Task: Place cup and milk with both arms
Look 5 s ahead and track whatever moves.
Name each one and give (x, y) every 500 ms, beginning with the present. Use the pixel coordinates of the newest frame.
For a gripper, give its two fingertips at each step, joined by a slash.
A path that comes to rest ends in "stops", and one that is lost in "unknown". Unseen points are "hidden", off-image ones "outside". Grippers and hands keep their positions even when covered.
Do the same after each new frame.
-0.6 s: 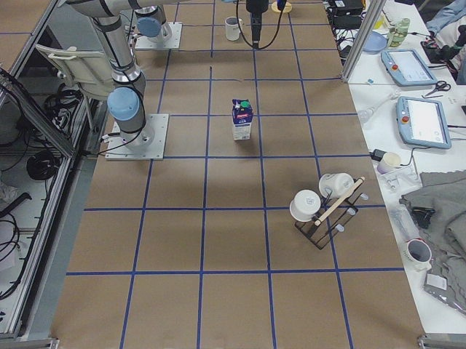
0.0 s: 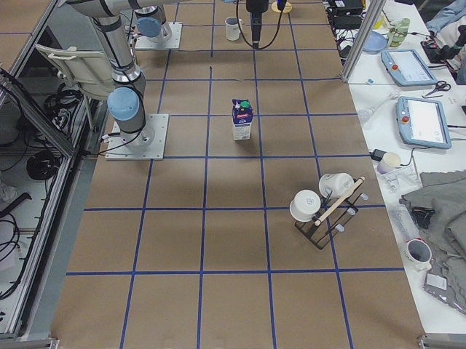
blue and white milk carton: (242, 120) (242, 120) (242, 120) (242, 120) (242, 120) (242, 120) (243, 120) (246, 118) (248, 116) (248, 108) (243, 92)
right gripper: (256, 48)/(256, 41) (256, 48)/(256, 41) (256, 48)/(256, 42) (256, 52)/(256, 45) (257, 56)/(257, 48) (256, 68)/(256, 61) (253, 99)/(253, 91) (252, 101)/(252, 94) (251, 103)/(251, 97) (248, 97)/(248, 92) (243, 81)/(243, 76)

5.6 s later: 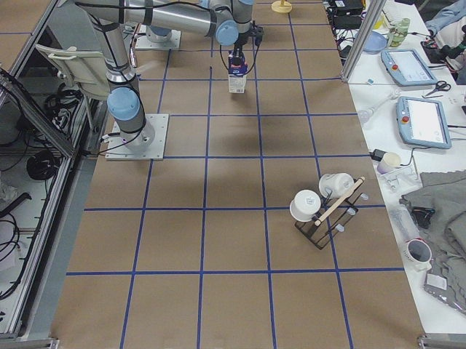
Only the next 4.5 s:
right gripper: (237, 62)/(237, 57) (241, 62)/(241, 56) (246, 61)/(246, 55) (249, 59)/(249, 52) (252, 55)/(252, 48) (254, 52)/(254, 45) stops

